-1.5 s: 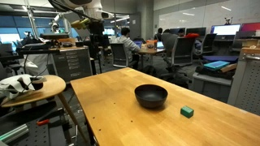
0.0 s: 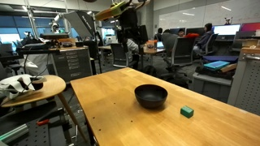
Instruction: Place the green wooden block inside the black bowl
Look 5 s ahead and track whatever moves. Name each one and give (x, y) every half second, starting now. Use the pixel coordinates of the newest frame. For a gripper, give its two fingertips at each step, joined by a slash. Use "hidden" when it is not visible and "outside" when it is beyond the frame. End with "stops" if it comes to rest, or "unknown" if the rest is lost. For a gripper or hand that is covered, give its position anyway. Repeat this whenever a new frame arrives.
green wooden block: (187, 112) (187, 112) (187, 112) (187, 112) (187, 112) (187, 112) (187, 112) (189, 109) (190, 96) (180, 83) (160, 84)
gripper: (141, 54)/(127, 53) (163, 65)/(145, 63) (181, 79)/(162, 74) (191, 92)/(171, 86) (194, 105)/(175, 96) (197, 111)/(178, 102) (198, 118)/(182, 109) (196, 114)/(187, 109) (202, 99)/(193, 95) (187, 83)/(179, 81) (166, 86)/(160, 84)

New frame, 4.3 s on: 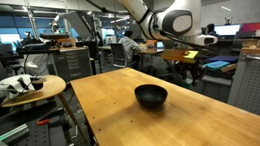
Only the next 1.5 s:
green wooden block: (187, 84) (166, 83) (153, 89) (155, 98)
gripper: (195, 86)/(186, 83) (172, 84)/(165, 82) (159, 91)/(153, 89) (157, 96)/(149, 92)

